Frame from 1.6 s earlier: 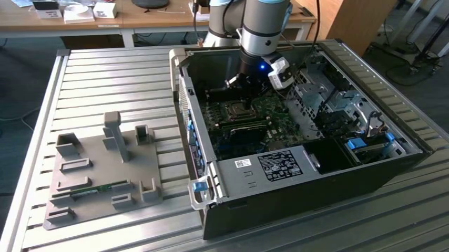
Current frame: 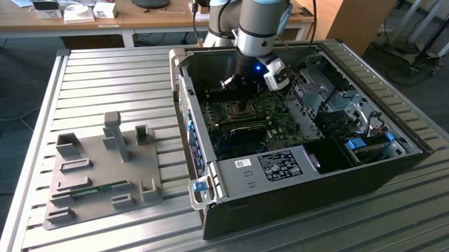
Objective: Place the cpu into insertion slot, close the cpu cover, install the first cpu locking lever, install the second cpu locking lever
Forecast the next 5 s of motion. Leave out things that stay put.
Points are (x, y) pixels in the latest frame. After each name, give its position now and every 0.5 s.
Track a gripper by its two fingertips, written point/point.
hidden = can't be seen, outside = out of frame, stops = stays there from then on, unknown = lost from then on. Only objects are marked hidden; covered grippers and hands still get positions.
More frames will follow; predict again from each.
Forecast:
second metal CPU locking lever: (253, 109) (252, 109) (251, 109) (249, 110) (247, 111) (245, 113) (244, 114) stops
gripper: (243, 108)/(243, 108) (242, 108)/(242, 109) (242, 109)/(242, 109) (240, 110)/(240, 110) (238, 113)/(237, 113) (236, 115)/(236, 115) (235, 116)/(234, 116) (233, 117)/(233, 117) stops

